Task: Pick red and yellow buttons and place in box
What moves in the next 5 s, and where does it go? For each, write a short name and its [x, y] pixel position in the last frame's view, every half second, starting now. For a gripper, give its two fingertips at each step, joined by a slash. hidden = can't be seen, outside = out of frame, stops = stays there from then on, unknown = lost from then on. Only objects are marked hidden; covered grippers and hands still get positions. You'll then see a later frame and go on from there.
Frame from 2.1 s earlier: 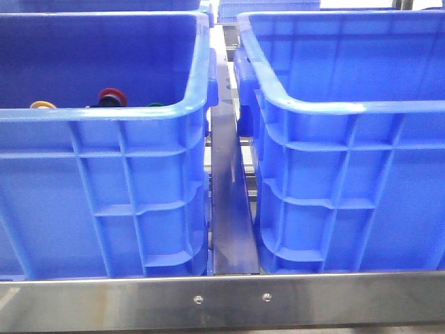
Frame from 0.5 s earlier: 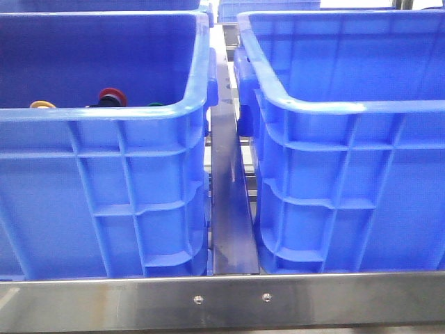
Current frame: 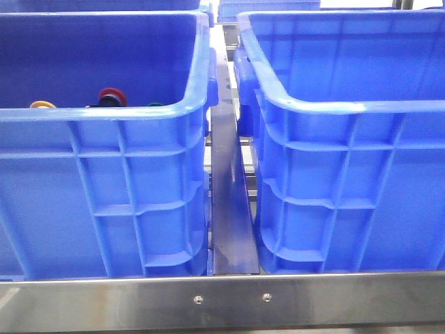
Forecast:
red push button: [108, 104] [108, 104] [108, 104] [108, 104] [108, 104] [111, 93] hidden hidden hidden hidden hidden
left gripper: outside outside [74, 91]/[138, 89] [77, 103]/[132, 101] [82, 122]/[123, 121] [93, 113]/[114, 111] outside outside outside outside outside

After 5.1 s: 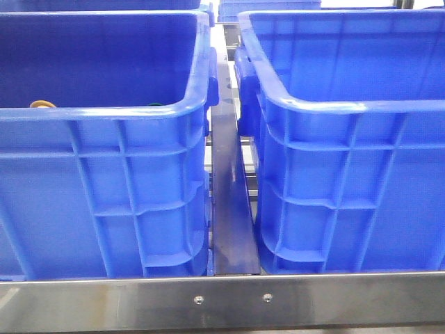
red push button: hidden hidden hidden hidden hidden [357, 0] [365, 33] [374, 74] [360, 99] [363, 103] [364, 104]
right gripper: outside outside outside outside outside outside outside [355, 57]/[382, 58] [339, 90]/[367, 89] [338, 95]/[380, 96] [358, 59]/[403, 58]

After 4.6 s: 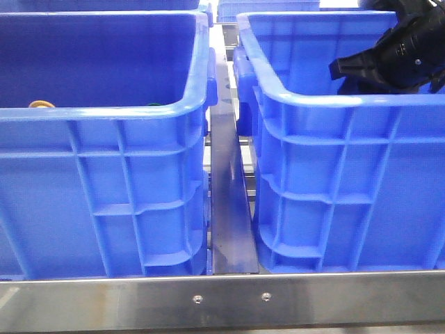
yellow push button: [40, 115] [40, 115] [40, 115] [40, 115] [40, 115] [40, 115] [40, 115] [40, 115] [40, 115] hidden [36, 94]
left gripper: outside outside outside outside outside outside outside [0, 121]/[35, 118] [4, 136]/[40, 133] [11, 140]/[37, 139] [9, 116]/[33, 114]
right gripper: [339, 95]/[384, 97] [363, 49]/[408, 49] [380, 17]/[426, 15] outside outside outside outside outside outside outside outside

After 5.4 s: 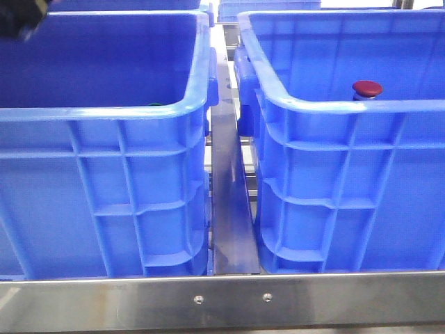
yellow push button: [29, 15] hidden hidden hidden hidden hidden hidden hidden hidden hidden [438, 94]
right gripper: outside outside outside outside outside outside outside outside outside [444, 49]/[444, 50] [421, 80]/[444, 82]

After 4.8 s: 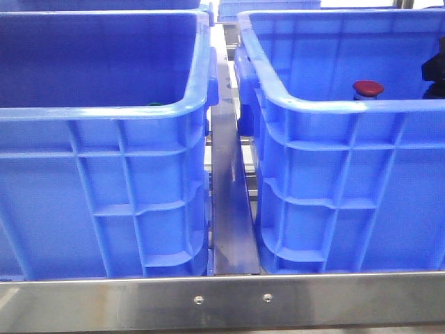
yellow push button: [439, 91] [435, 98] stops
right gripper: [424, 77]/[444, 78] [414, 87]/[444, 89] [414, 63]/[444, 65] outside outside outside outside outside outside outside outside

